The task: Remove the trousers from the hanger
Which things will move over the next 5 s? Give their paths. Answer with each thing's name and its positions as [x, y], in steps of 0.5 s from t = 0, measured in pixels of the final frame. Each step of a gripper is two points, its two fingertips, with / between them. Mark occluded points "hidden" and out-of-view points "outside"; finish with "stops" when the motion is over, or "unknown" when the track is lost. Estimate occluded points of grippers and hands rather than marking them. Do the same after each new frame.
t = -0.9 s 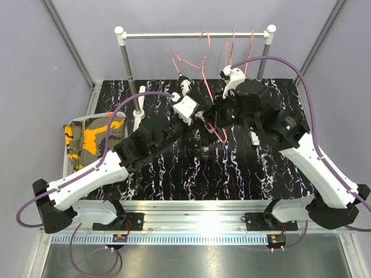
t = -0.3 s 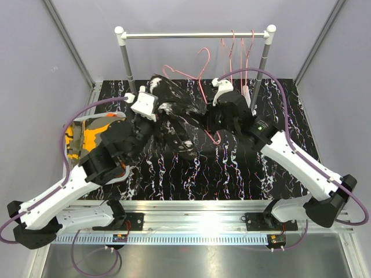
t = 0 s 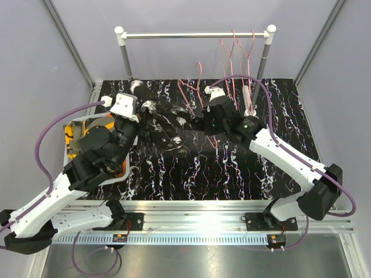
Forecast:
black and white patterned trousers: [162, 119] [145, 116] [105, 117] [62, 131] [81, 139] [96, 144] [100, 144] stops
pink wire hanger: [198, 103] [197, 99] [200, 103] [204, 104] [203, 103] [202, 103] [202, 103] [205, 102] [213, 91] [215, 82] [213, 66]
robot's left gripper: [146, 103]/[148, 103] [123, 100]/[125, 100] [87, 97]/[89, 96] [42, 112]/[44, 111] [72, 132]/[74, 132] [93, 125]/[95, 125] [92, 121]/[113, 121] [74, 108]/[98, 99] [105, 134]/[115, 127] [91, 138]/[106, 123] [72, 139]/[94, 126]
robot's right gripper: [203, 126]/[203, 126] [201, 122]/[201, 122] [206, 126]/[206, 126] [209, 126]/[209, 126] [209, 126]/[209, 126] [207, 126]/[207, 126] [207, 127]/[207, 127] [209, 127]/[209, 127] [217, 115]/[217, 115] [219, 107]/[219, 107] [215, 89]/[215, 89]

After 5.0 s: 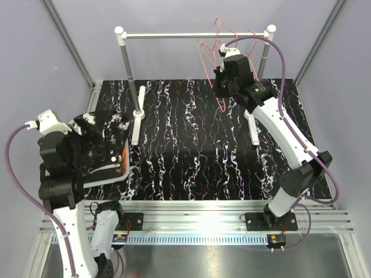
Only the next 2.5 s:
pink wire hanger: [213, 66] [217, 75] [215, 74] [216, 74] [213, 72] [211, 71]
robot's left gripper: [72, 139]/[94, 126] [77, 147]/[102, 138] [81, 148]/[108, 146] [79, 159]/[105, 155] stops
robot's right gripper: [215, 89]/[215, 89] [212, 100]/[221, 100] [231, 109]/[253, 108] [265, 138]/[290, 139] [271, 149]/[297, 149] [270, 148]/[296, 148]

